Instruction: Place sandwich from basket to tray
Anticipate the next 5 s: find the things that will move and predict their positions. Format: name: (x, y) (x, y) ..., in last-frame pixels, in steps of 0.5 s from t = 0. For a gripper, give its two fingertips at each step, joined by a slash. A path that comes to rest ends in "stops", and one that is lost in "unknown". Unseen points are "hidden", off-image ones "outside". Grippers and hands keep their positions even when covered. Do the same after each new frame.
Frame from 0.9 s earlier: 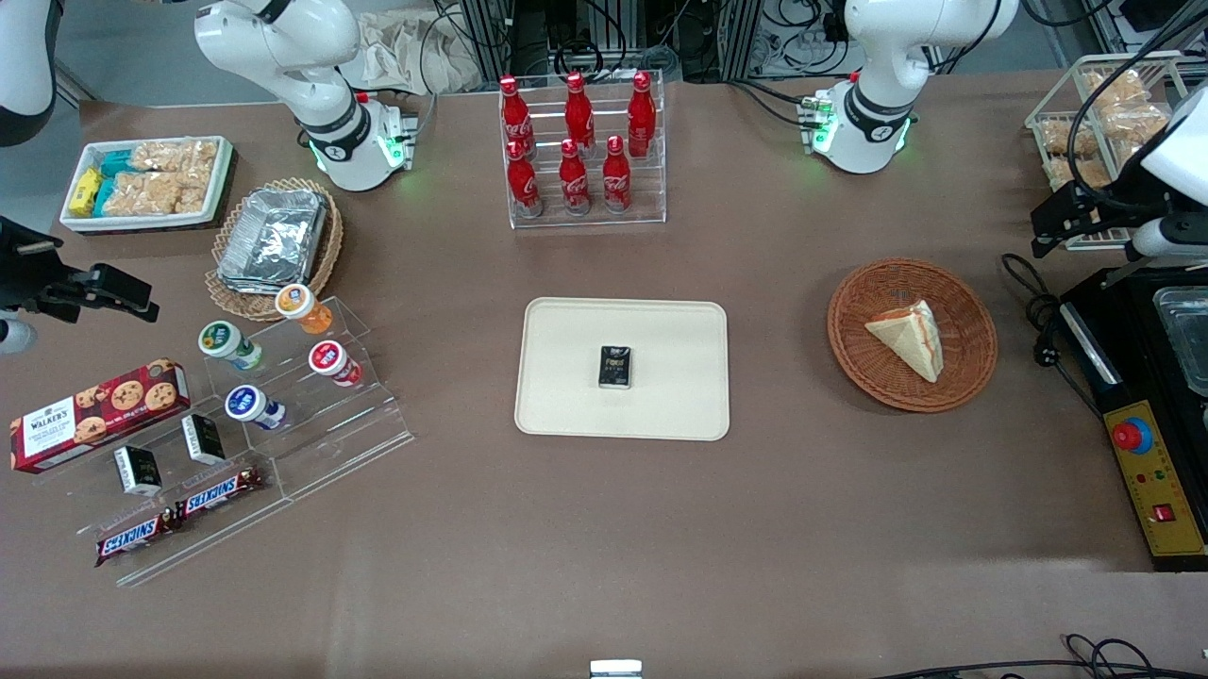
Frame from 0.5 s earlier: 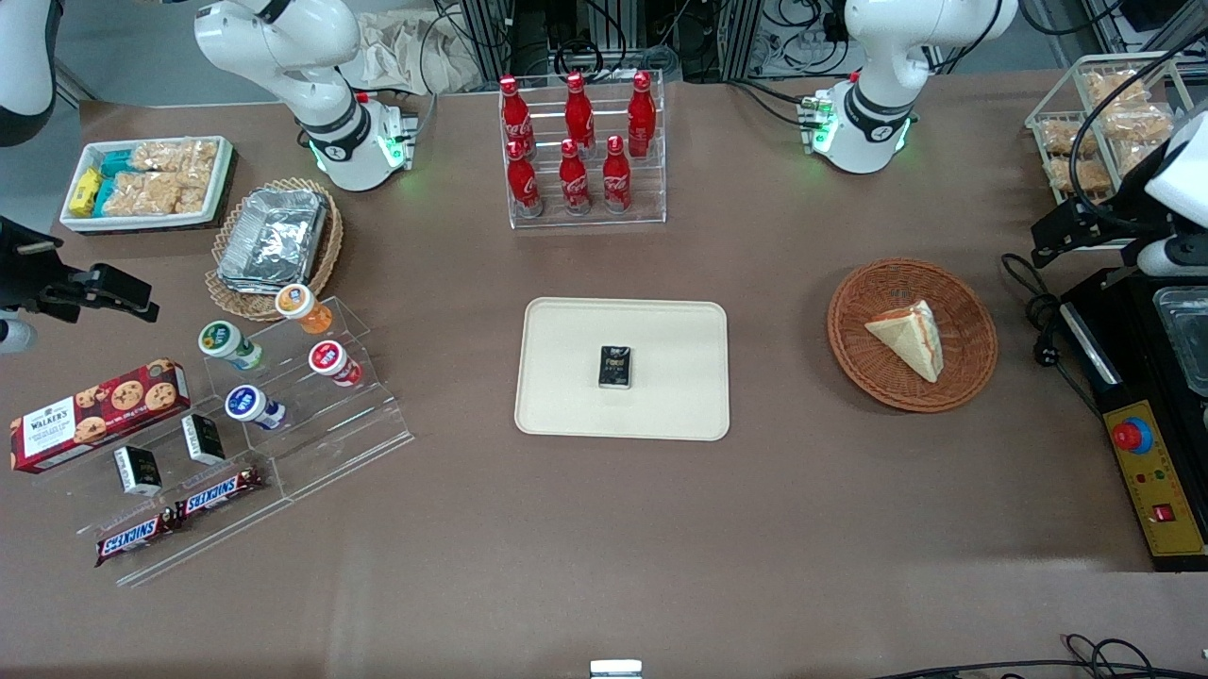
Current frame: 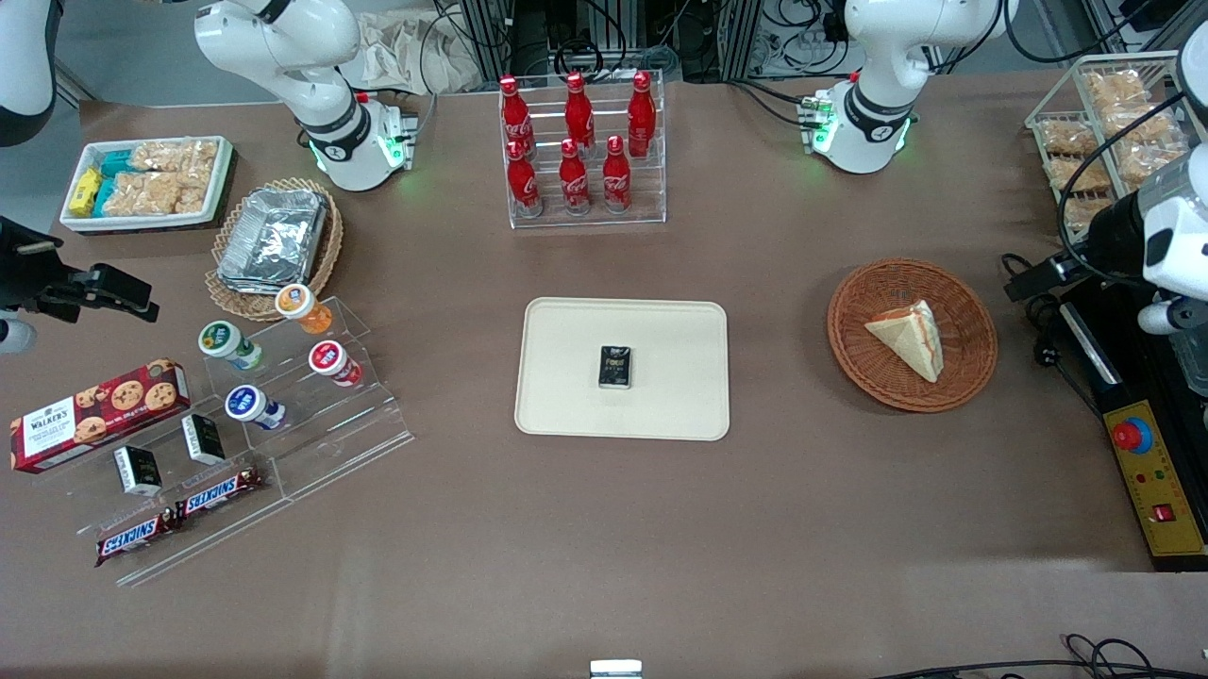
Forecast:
wrapped triangular sandwich: (910, 338) (910, 338) (910, 338) (910, 338) (910, 338) (913, 339) (943, 341) (1014, 315) (988, 313) (896, 329) (812, 349)
right gripper: (1006, 285)/(1012, 298) (966, 324)/(978, 336) (934, 329)/(946, 340) (902, 334)/(913, 345) (893, 339)/(904, 351) (896, 337)/(909, 348) (924, 331)/(935, 341) (995, 299)/(1005, 313) (972, 296)/(984, 309) (885, 318)/(902, 326) (803, 345)/(823, 350)

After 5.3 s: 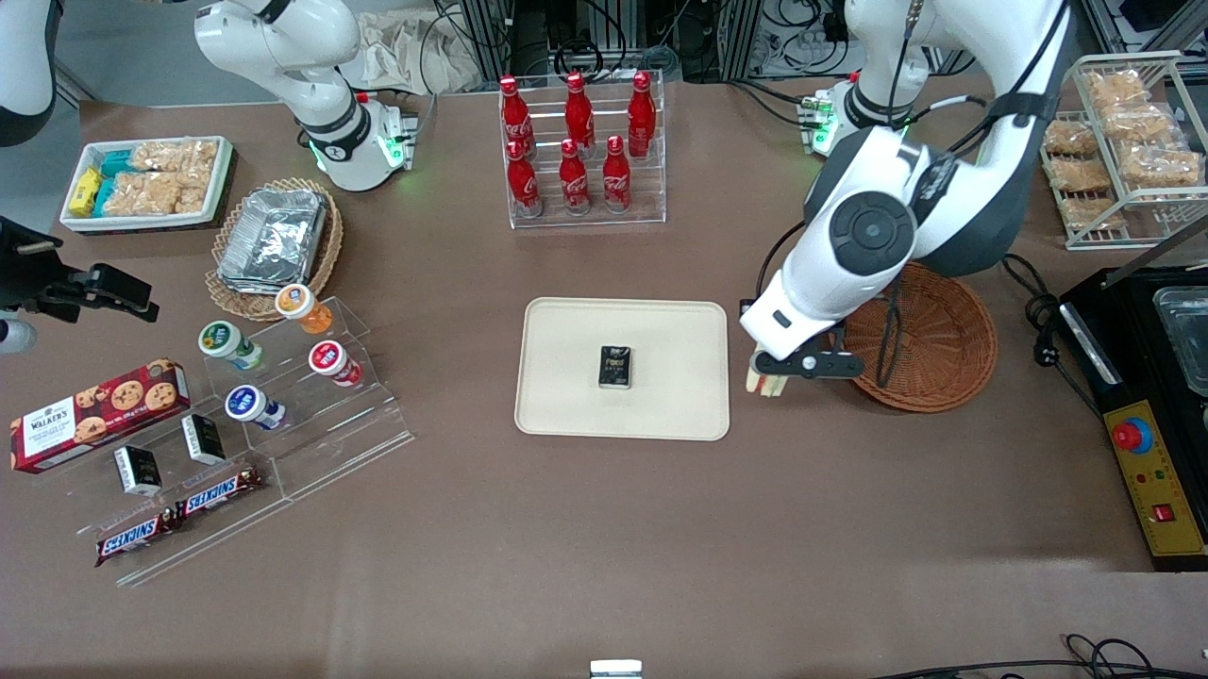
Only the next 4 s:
wrapped triangular sandwich: (770, 364) (730, 381) (716, 385) (702, 389) stops
right gripper: (759, 364)/(780, 368) (719, 387)/(740, 390) (705, 389)/(727, 392) (691, 392)/(713, 394) (689, 392)/(714, 394) (698, 383)/(728, 390) (811, 335)/(831, 352) (961, 277)/(968, 301) (1038, 241)/(1040, 272)

